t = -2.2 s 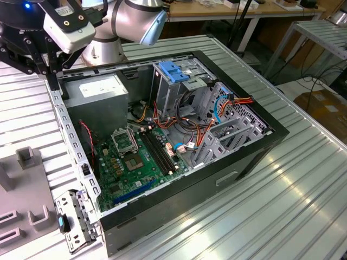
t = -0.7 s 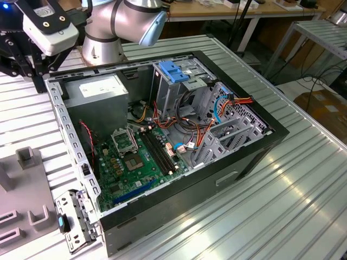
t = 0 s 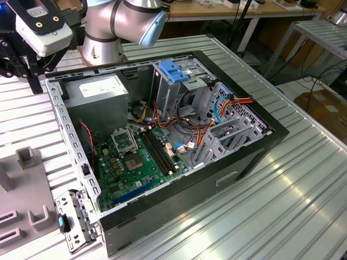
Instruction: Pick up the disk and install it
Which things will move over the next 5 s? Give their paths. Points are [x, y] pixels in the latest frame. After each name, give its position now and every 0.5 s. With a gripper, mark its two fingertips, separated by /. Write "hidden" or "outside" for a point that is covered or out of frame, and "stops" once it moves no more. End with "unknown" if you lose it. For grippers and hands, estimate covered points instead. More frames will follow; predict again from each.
gripper: [41, 94]/[41, 94] [39, 94]/[38, 95] [36, 95]/[36, 95] [34, 96]/[33, 96] [23, 98]/[23, 98] [18, 99]/[17, 99] [11, 100]/[11, 100] [3, 99]/[3, 99] outside stops

